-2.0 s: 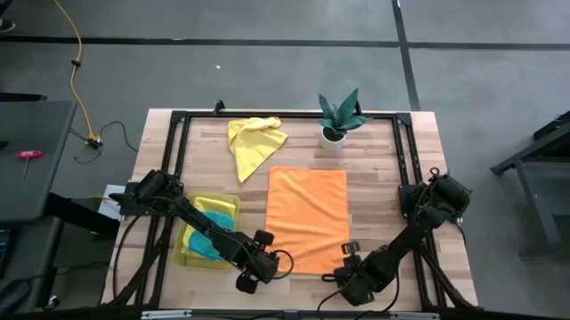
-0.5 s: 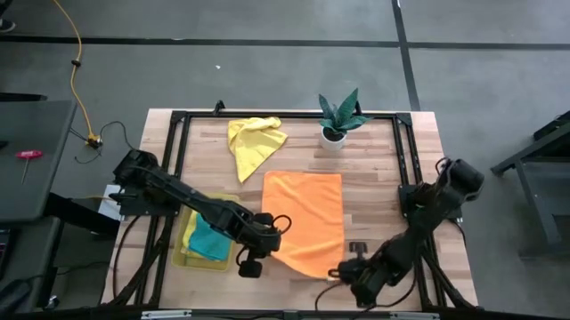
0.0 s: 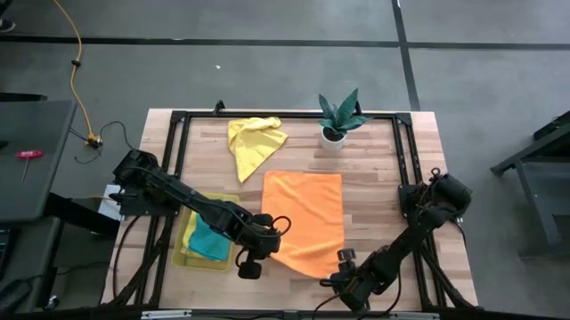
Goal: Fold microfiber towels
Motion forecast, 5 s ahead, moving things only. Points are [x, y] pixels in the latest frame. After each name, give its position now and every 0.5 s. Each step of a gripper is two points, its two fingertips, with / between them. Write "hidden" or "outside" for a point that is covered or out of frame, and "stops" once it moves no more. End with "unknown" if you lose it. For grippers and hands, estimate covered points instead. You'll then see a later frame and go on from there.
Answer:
orange microfiber towel: [303, 223] [303, 223] [303, 223] [303, 223] [303, 222] [304, 218] [306, 213] [306, 209] [305, 204] stops
robot's left gripper: [269, 256]/[269, 256] [269, 256]/[269, 256] [269, 256]/[269, 256] [269, 256]/[269, 256] [269, 256]/[269, 256] [269, 256]/[269, 256] [269, 248]/[269, 248] [278, 214]/[278, 214] [279, 196]/[279, 196] [275, 193]/[275, 193] [270, 184]/[270, 184]
robot's right gripper: [343, 290]/[340, 279] [342, 284]/[340, 275] [341, 280]/[340, 273] [340, 277]/[339, 272] [341, 279]/[340, 274] [341, 277]/[341, 277] [347, 267]/[347, 267] [351, 216]/[351, 216] [345, 198]/[345, 198] [343, 197]/[343, 197] [343, 190]/[343, 190]

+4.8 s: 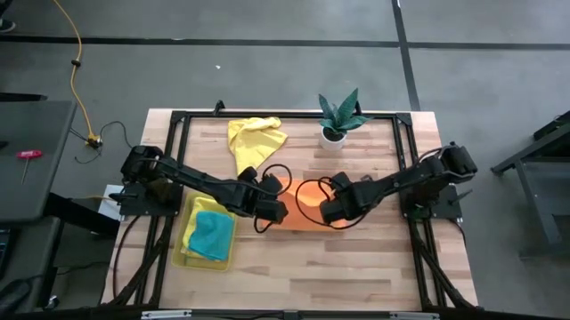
robot's left gripper: [273, 188]/[273, 188] [271, 185]/[271, 185] [270, 192]/[270, 192] [271, 186]/[271, 186] [269, 178]/[272, 181] [267, 168]/[271, 174] [268, 196]/[269, 198] [273, 205]/[273, 205] [272, 205]/[272, 205] [272, 205]/[272, 205] [255, 195]/[255, 195]
robot's right gripper: [343, 191]/[343, 191] [343, 190]/[343, 190] [343, 192]/[343, 192] [343, 192]/[344, 192] [340, 190]/[347, 188] [339, 189]/[348, 186] [362, 206]/[362, 206] [343, 209]/[343, 209] [338, 188]/[338, 188] [345, 174]/[345, 174] [343, 186]/[343, 186]

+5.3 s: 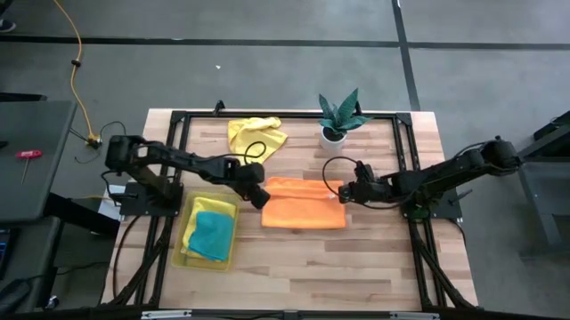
robot's left gripper: [258, 195]/[258, 195] [269, 185]/[269, 185] [276, 169]/[276, 169] [281, 191]/[281, 191] [279, 205]/[279, 205] [280, 200]/[280, 200] [259, 182]/[259, 182] [240, 184]/[240, 184] [243, 189]/[243, 189] [243, 190]/[243, 190] [244, 184]/[244, 184]
robot's right gripper: [342, 187]/[342, 187] [342, 187]/[342, 187] [339, 190]/[339, 190] [335, 209]/[335, 209] [332, 190]/[332, 190] [333, 178]/[333, 178] [328, 180]/[328, 180] [339, 184]/[343, 181] [339, 201]/[352, 198] [336, 203]/[347, 200] [345, 202]/[349, 201]

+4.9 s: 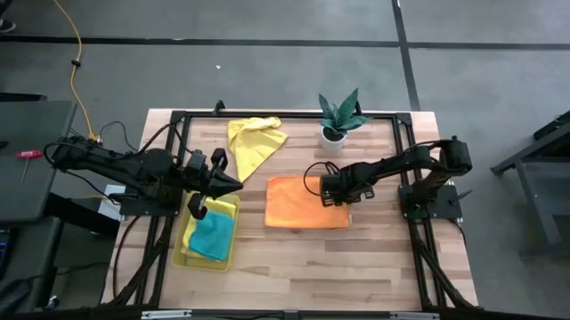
orange microfiber towel: [307, 203] [338, 203] [348, 203] [338, 202] [331, 203] stops
robot's left gripper: [244, 187]/[244, 187] [245, 182]/[245, 182] [246, 178]/[246, 178] stops
robot's right gripper: [342, 204]/[349, 203] [371, 199]/[371, 199] [374, 196]/[374, 196] [347, 193]/[347, 193] [328, 199]/[328, 199] [314, 196]/[322, 197] [341, 191]/[351, 188] [347, 191]/[348, 191] [337, 195]/[337, 195] [331, 219]/[331, 219] [325, 213]/[326, 213]

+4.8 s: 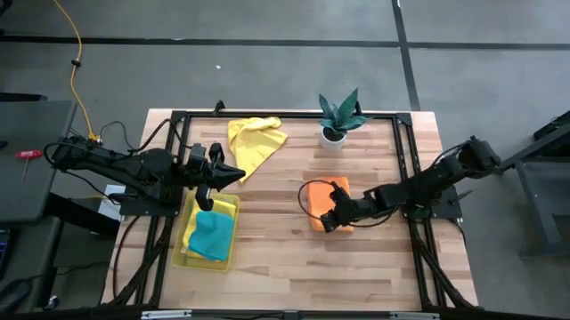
orange microfiber towel: [330, 204] [330, 204] [330, 204] [329, 204] [327, 206] [325, 211] [318, 232] [308, 259] [310, 262] [311, 265] [301, 252]
robot's left gripper: [246, 174]/[246, 174] [247, 175]/[247, 175] [247, 174]/[247, 174] [247, 174]/[247, 174] [245, 157]/[245, 157] [266, 161]/[267, 172] [305, 194]/[299, 209] [311, 232]/[301, 241] [311, 250]/[300, 258] [309, 253]/[302, 258] [289, 244]/[289, 245]
robot's right gripper: [321, 222]/[321, 222] [343, 210]/[349, 207] [344, 211]/[354, 210] [340, 213]/[348, 213] [343, 210]/[343, 210] [325, 206]/[325, 206] [319, 229]/[319, 229] [311, 253]/[311, 253] [315, 254]/[315, 254] [318, 251]/[318, 251] [316, 240]/[316, 240]

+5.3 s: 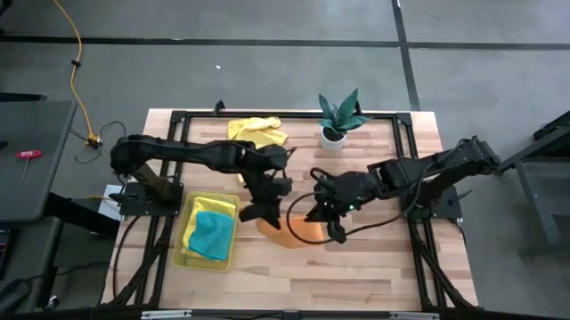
orange microfiber towel: [291, 231] [240, 227] [195, 241] [228, 243] [219, 240] [212, 235] [211, 231] [212, 226] stops
robot's left gripper: [276, 234]/[276, 234] [227, 229]/[227, 229] [182, 243]/[182, 243] [217, 247]/[217, 247] [200, 239]/[200, 239] [198, 219]/[198, 219] [201, 214]/[202, 215] [212, 192]/[212, 200] [223, 195]/[224, 201] [215, 218]/[215, 218] [220, 232]/[220, 232]
robot's right gripper: [309, 221]/[309, 221] [312, 207]/[313, 199] [317, 201]/[319, 191] [317, 200]/[319, 190] [316, 199]/[319, 190] [316, 196]/[319, 186] [316, 195]/[319, 186] [316, 195]/[319, 186] [316, 194]/[319, 184] stops

